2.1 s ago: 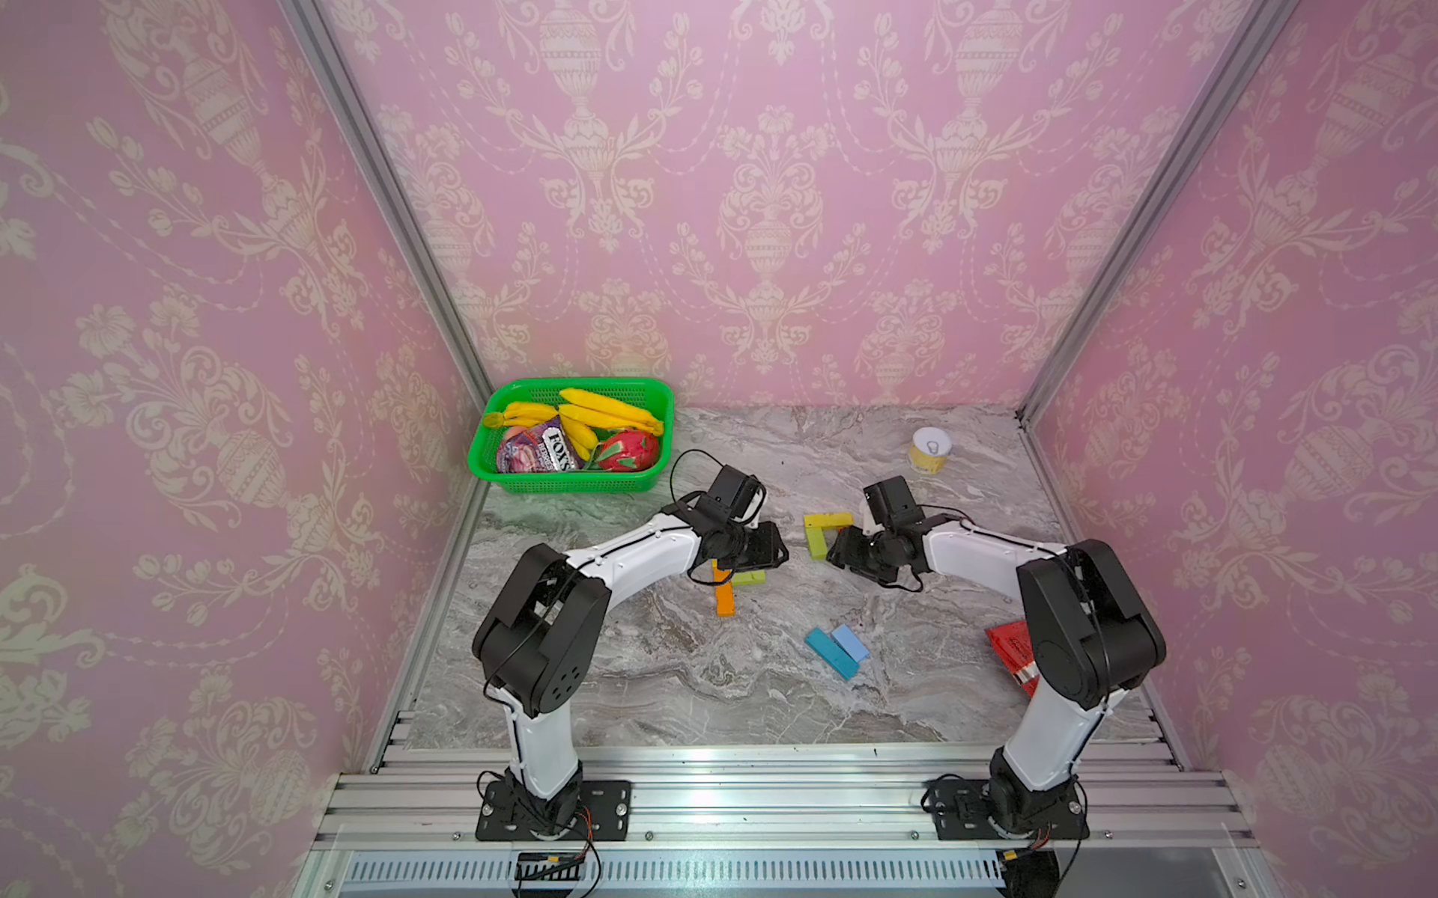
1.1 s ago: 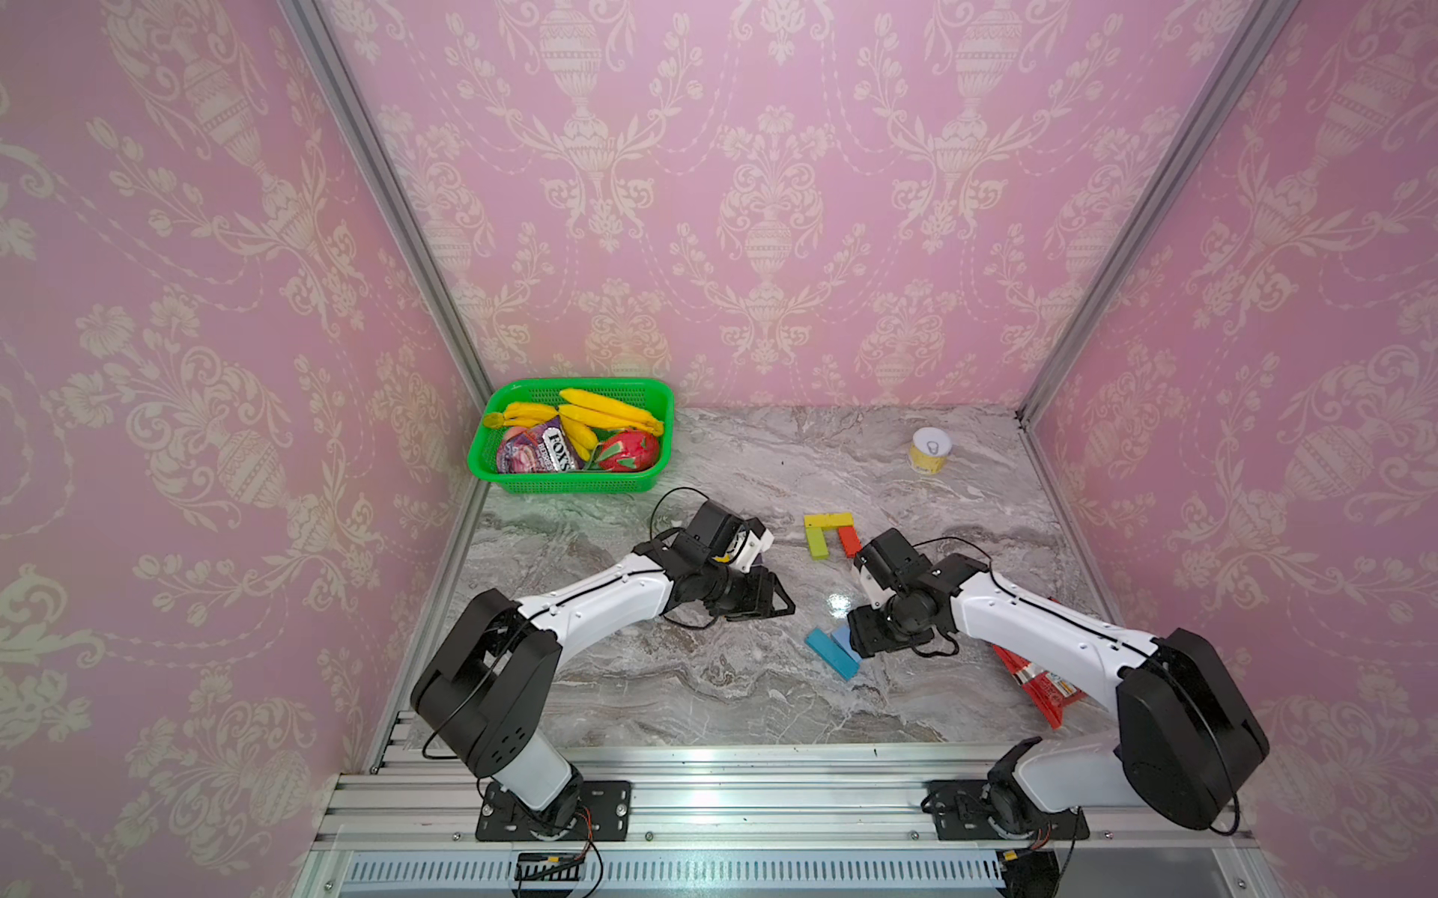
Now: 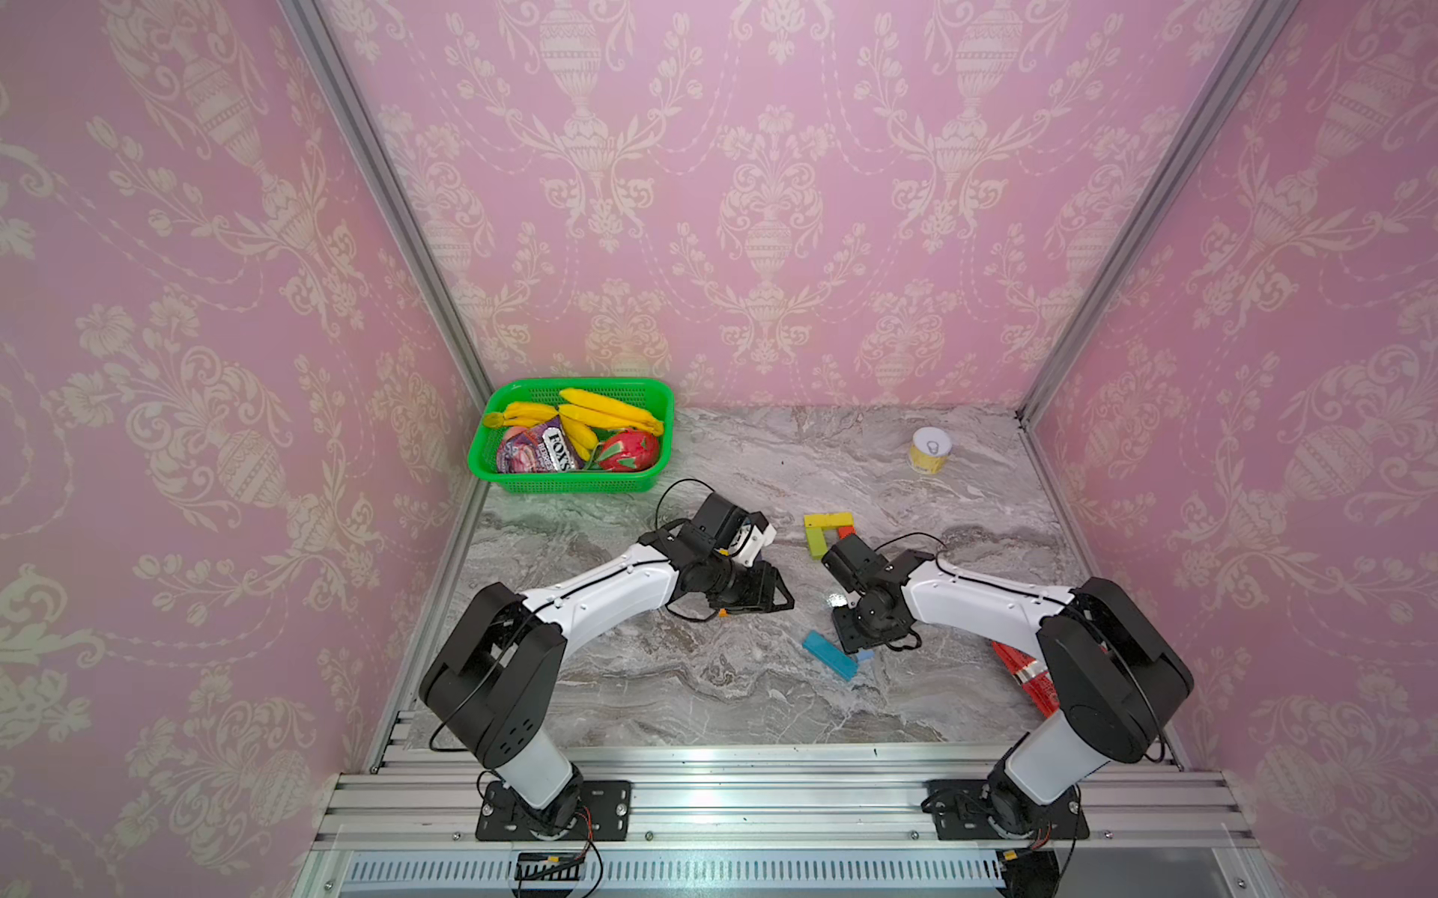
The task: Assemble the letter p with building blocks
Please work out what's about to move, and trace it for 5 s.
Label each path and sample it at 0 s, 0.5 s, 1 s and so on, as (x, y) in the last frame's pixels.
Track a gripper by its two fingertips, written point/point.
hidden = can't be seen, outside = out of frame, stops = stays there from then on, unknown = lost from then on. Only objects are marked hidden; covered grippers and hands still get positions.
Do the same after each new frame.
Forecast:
light blue block: (860, 642) (865, 642) (872, 593) (865, 590) (865, 589) (865, 588) (865, 588) (858, 579) (856, 577) stops
left gripper: (793, 606)/(793, 599) (795, 602)/(793, 595) (800, 595)/(798, 588) (800, 595)/(800, 588) (804, 595)/(804, 588) (829, 606)/(829, 597) (836, 597)/(838, 590) (836, 595)/(838, 588) (834, 593)/(836, 586) (820, 584)/(825, 577) (820, 584)/(825, 577)
right gripper: (847, 651)/(865, 635) (849, 644)/(870, 633) (858, 588)/(883, 593) (845, 577)/(883, 595) (875, 586)/(879, 582) (888, 606)/(885, 597) (872, 606)/(872, 597) (858, 593)/(858, 586) (870, 595)/(870, 588) (867, 585)/(867, 579) (863, 581)/(863, 575)

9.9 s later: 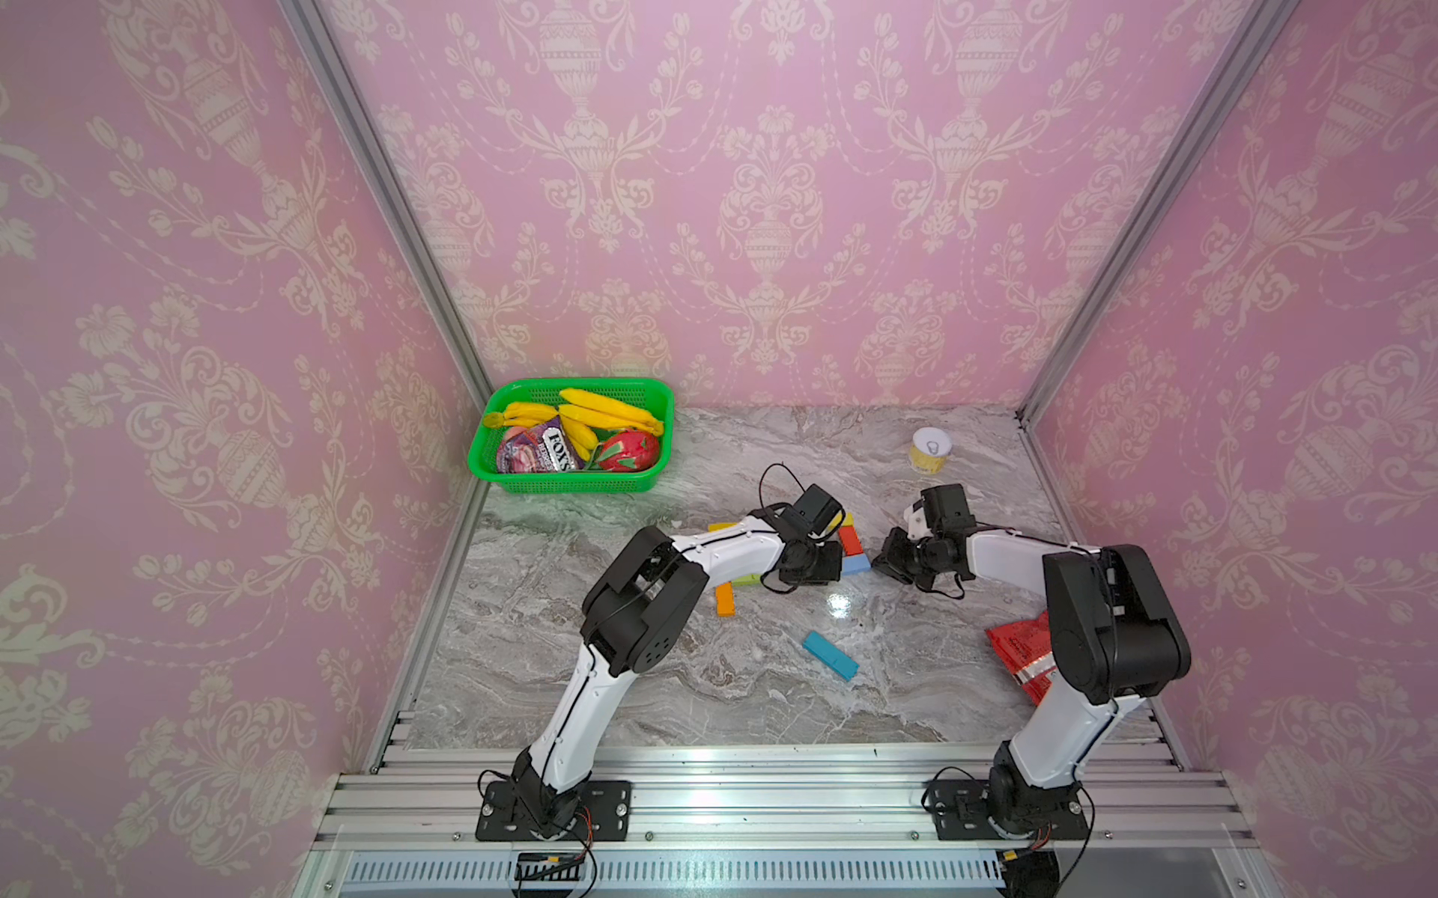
long teal block: (831, 656) (831, 656) (831, 656) (831, 656) (831, 656) (831, 656) (831, 656) (831, 656) (831, 656) (831, 653) (822, 613)
left gripper: (836, 581)/(840, 575) (838, 580)/(840, 573) (838, 578)/(841, 572) (838, 575)/(842, 568) (838, 575)/(841, 568) (838, 575)/(840, 568) (825, 571)/(827, 563) (784, 559)/(788, 544) (730, 546)/(737, 514) stops
right gripper: (874, 570)/(874, 563) (872, 570)/(872, 563) (872, 570)/(872, 563) (871, 568)/(871, 561) (868, 566)/(868, 560) (867, 566)/(867, 559) (875, 570)/(873, 563) (874, 601)/(868, 587) (827, 665)/(816, 638) (831, 671)/(836, 642) (818, 633)/(831, 611)

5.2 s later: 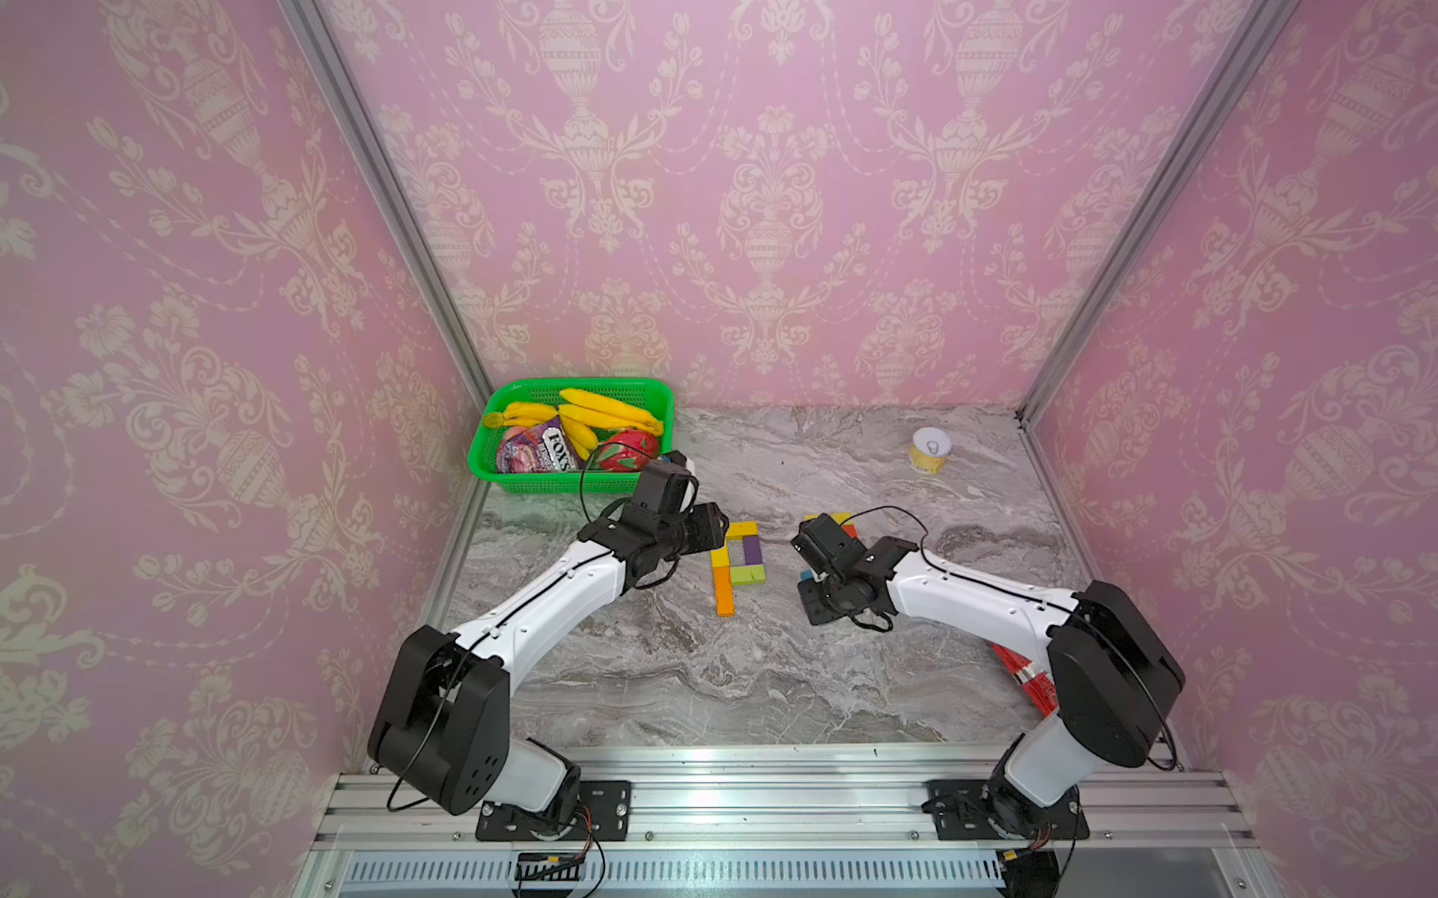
left gripper: (719, 548)/(728, 519) (719, 546)/(726, 519) (722, 546)/(729, 519) (737, 555)/(746, 531) (772, 592)/(777, 580) (804, 599)/(805, 590) (815, 599)/(817, 590) stops
right gripper: (811, 615)/(829, 597) (811, 600)/(836, 593) (811, 602)/(839, 596) (815, 599)/(841, 595) (848, 605)/(853, 596) (852, 616)/(852, 607) (838, 602)/(838, 595) (836, 598)/(836, 591) stops

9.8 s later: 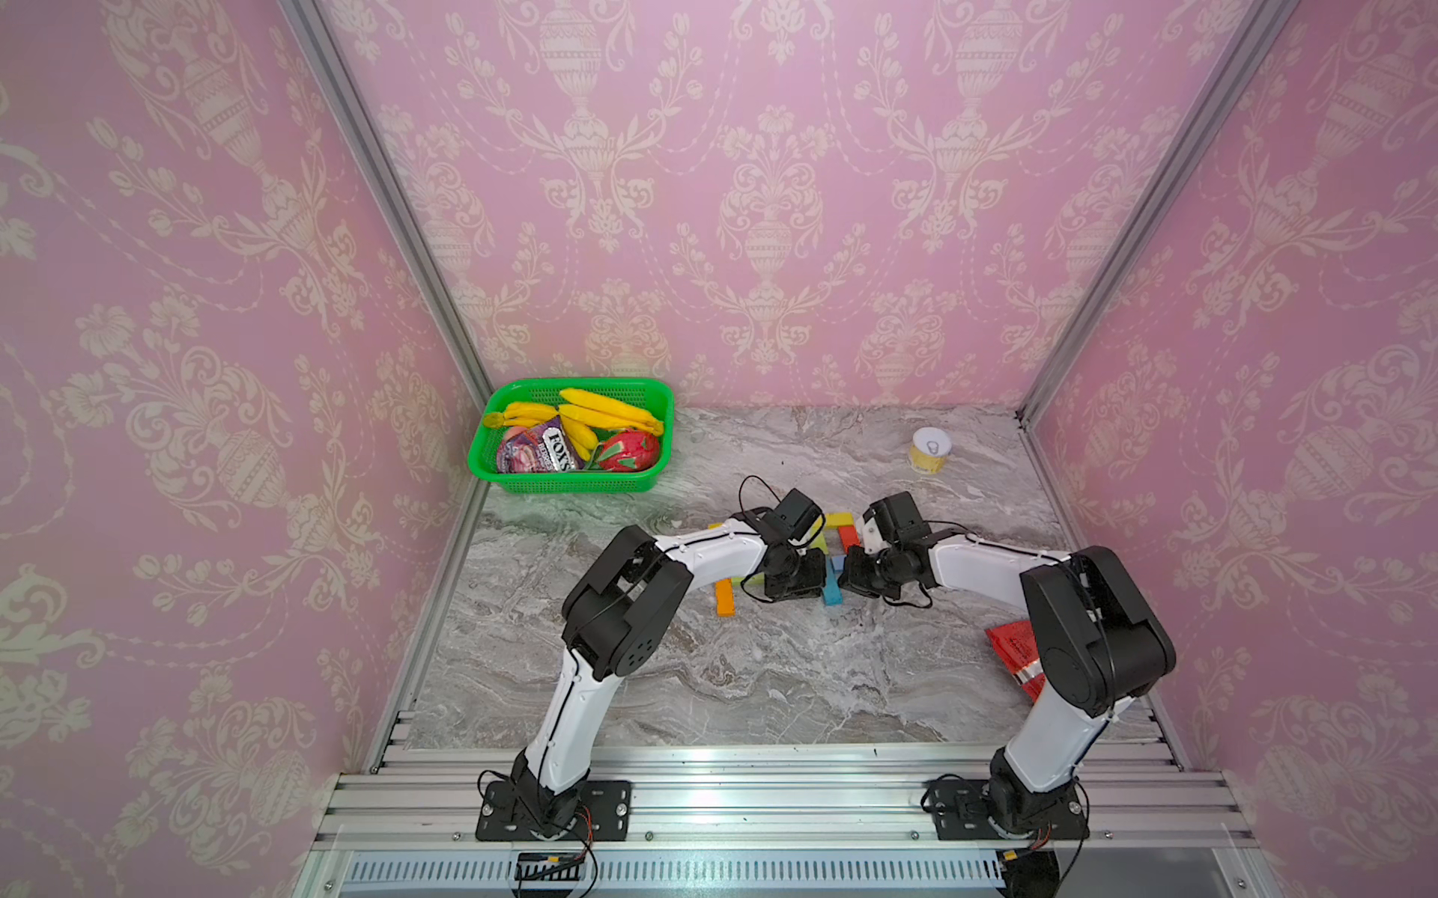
left gripper: (820, 593)/(825, 584) (820, 593)/(825, 584) (822, 593)/(825, 584) (809, 579)/(812, 565) (767, 539)/(775, 509) (703, 530)/(710, 495) (682, 530)/(682, 494) stops
right gripper: (840, 588)/(838, 581) (840, 588)/(838, 581) (840, 588)/(840, 581) (850, 580)/(848, 570) (879, 556)/(870, 534) (887, 550)/(878, 530) (875, 558)/(862, 540) (870, 561)/(851, 541) stops

